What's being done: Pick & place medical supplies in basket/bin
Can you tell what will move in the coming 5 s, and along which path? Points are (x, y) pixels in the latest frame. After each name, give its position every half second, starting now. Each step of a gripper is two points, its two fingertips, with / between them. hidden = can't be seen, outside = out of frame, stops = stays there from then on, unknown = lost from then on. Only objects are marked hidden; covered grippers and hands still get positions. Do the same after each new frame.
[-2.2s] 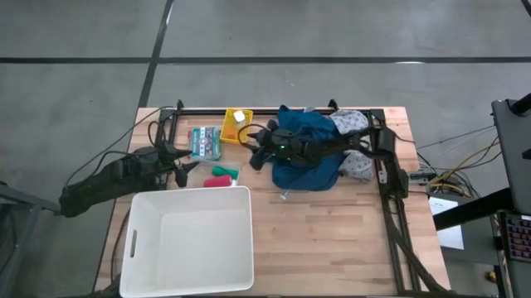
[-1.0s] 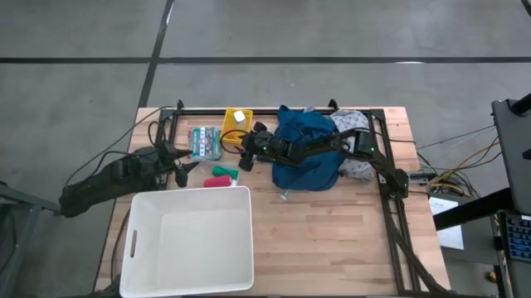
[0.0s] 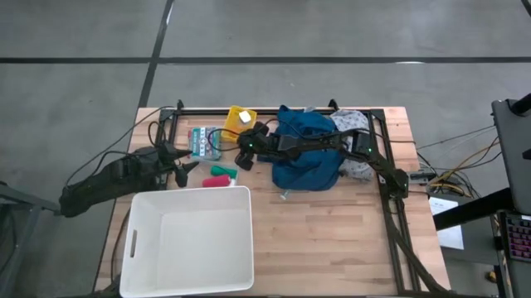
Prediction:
yellow plastic basket: (239, 124) (244, 125) (241, 129) (240, 134) (244, 142) (250, 150) (250, 154) (250, 158) (251, 160) (248, 162) (247, 163)
amber pill bottle with white cap: (243, 124) (249, 127) (248, 128) (247, 131) (251, 138) (256, 145) (257, 149) (257, 153) (257, 155) (253, 157) (251, 157)
robot's right gripper: (240, 146)/(244, 139) (241, 145)/(242, 142) (241, 143)/(241, 143) (242, 148)/(242, 147) (252, 156)/(252, 156) (258, 164)/(258, 164) (261, 175)/(261, 175) (259, 177)/(259, 177) (258, 181)/(258, 176) (254, 175)/(254, 167) (266, 178)/(264, 168)

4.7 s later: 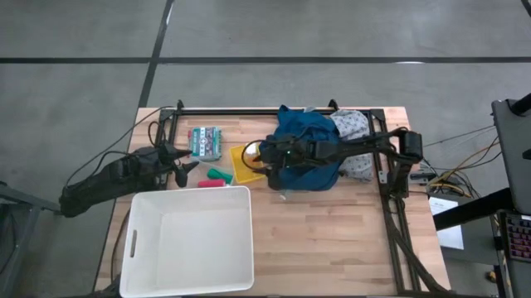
small clear vial: (286, 194) (286, 194) (286, 194) hidden hidden hidden hidden (271, 183) (261, 174) (249, 166) (247, 169)
robot's right gripper: (253, 171)/(253, 162) (280, 187)/(276, 178) (290, 202)/(283, 195) (289, 205)/(282, 198) (288, 198)/(281, 191) (287, 198)/(282, 192) (285, 195)/(283, 192) (277, 190)/(275, 186) (260, 176)/(259, 172) (247, 170)/(246, 166) (246, 174)/(246, 170)

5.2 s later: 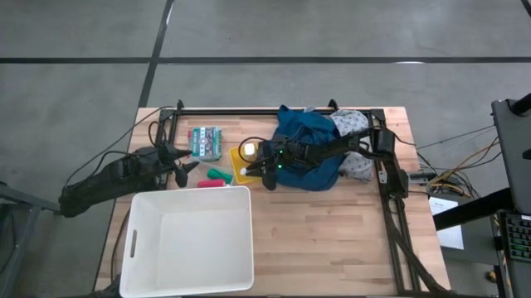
robot's right gripper: (246, 173)/(246, 170) (246, 173)/(246, 167) (243, 171)/(243, 164) (254, 164)/(253, 155) (291, 161)/(292, 152) (310, 162)/(313, 155) (313, 162)/(315, 155) (314, 161)/(316, 150) (314, 166)/(316, 146) (315, 162)/(319, 141) (319, 174)/(321, 154)

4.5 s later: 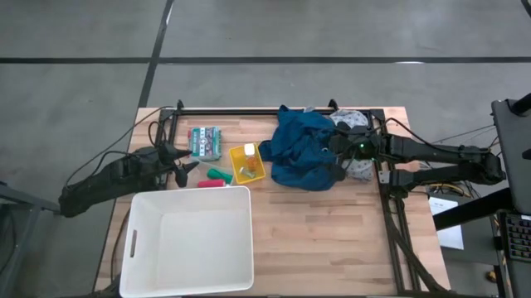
dark blue garment: (304, 151) (304, 150) (304, 150) (304, 150) (304, 150) (304, 150) (304, 150) (304, 150) (304, 152) (308, 172) (312, 206)
robot's right gripper: (315, 162)/(319, 141) (319, 174)/(321, 154) (312, 156)/(314, 136) (308, 138)/(313, 119) (308, 126)/(314, 107) (306, 111)/(315, 95) (299, 111)/(311, 103) (298, 120)/(310, 114) (301, 134)/(311, 126) (304, 160)/(312, 150) (311, 192)/(315, 179)

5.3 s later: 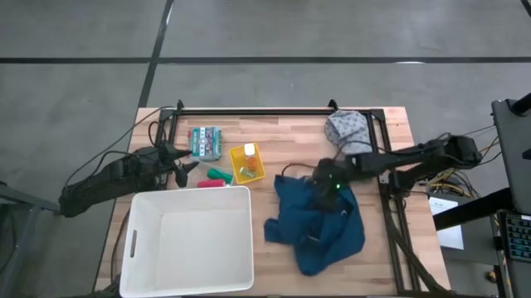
dark blue garment: (317, 223) (312, 240) stops
robot's right gripper: (313, 208)/(316, 193) (299, 232)/(297, 213) (290, 226)/(286, 204) (320, 218)/(316, 194) (330, 228)/(329, 205) (337, 226)/(323, 203) (340, 223)/(325, 204) (355, 234)/(337, 218) (345, 237)/(334, 220) (356, 246)/(346, 228) (373, 255)/(358, 239)

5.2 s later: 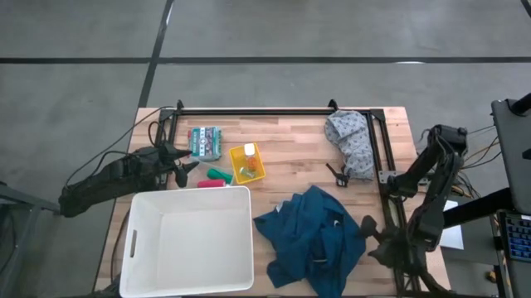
dark blue garment: (312, 239) (312, 239) (310, 239) (306, 238) (303, 236) (300, 236) (297, 234) (294, 233) (291, 233) (288, 233) (285, 231)
robot's right gripper: (371, 254)/(356, 239) (358, 249)/(347, 237) (352, 248)/(343, 236) (349, 247)/(340, 233) (339, 239)/(332, 224) (337, 239)/(332, 223) (329, 235)/(324, 217) (323, 234)/(316, 216) (313, 234)/(304, 216) (309, 235)/(297, 215) (303, 231)/(289, 213)

